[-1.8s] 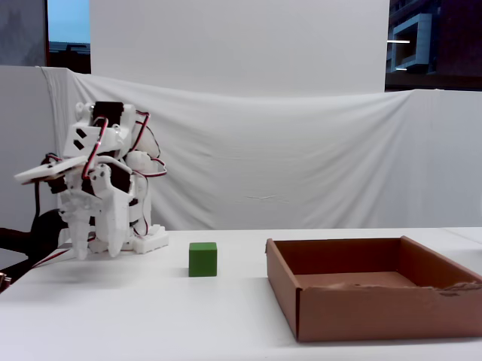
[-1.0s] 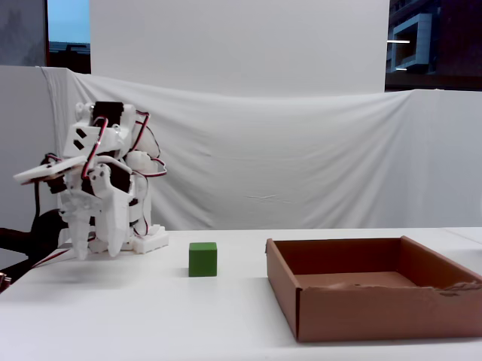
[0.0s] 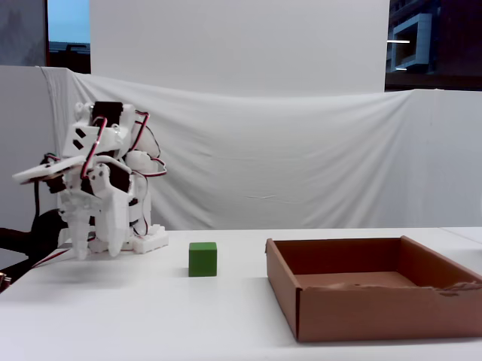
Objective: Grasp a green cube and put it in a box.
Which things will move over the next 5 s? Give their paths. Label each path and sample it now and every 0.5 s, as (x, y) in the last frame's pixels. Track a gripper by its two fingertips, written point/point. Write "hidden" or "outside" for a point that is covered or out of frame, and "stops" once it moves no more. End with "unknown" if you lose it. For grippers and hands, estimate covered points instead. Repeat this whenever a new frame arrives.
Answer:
gripper: (81, 259)/(114, 256) (118, 238)/(156, 234) (144, 225)/(186, 220) (157, 227)/(197, 222) (168, 235)/(208, 231) (173, 242)/(214, 238) (182, 247)/(224, 244) (188, 250)/(230, 247) (185, 260)/(227, 258) (185, 260)/(222, 259) (185, 259)/(220, 257)

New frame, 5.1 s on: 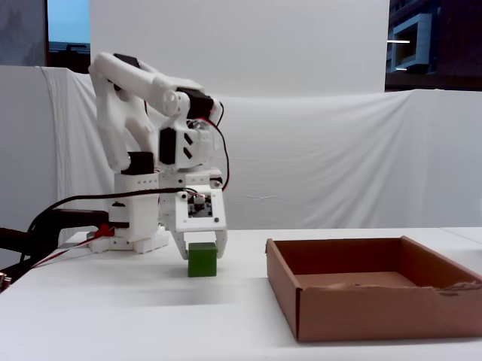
green cube: (202, 259) (202, 258) (203, 250) (236, 230) (269, 209) (290, 218) (301, 236) (306, 249) (310, 261) (313, 269) (313, 269)
gripper: (185, 259)/(219, 257) (185, 257)/(219, 256) (186, 250)/(219, 248) (219, 232)/(252, 226) (252, 214)/(285, 204) (271, 222)/(307, 212) (281, 239)/(319, 229) (287, 247)/(323, 240) (292, 256)/(328, 251) (282, 248)/(318, 244) (248, 216)/(288, 211)

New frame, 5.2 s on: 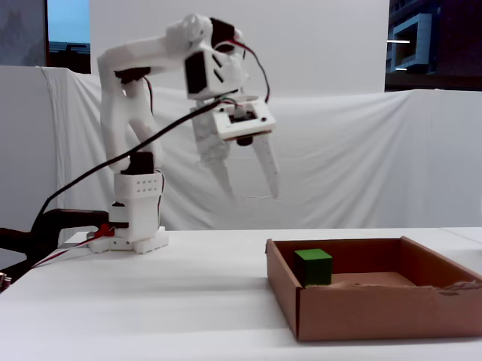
gripper: (234, 203)/(276, 198) (166, 224)/(206, 217) (122, 252)/(154, 244) (91, 260)/(115, 251) (73, 257)/(91, 247) (78, 257)/(100, 247) (82, 257)/(105, 247) stops

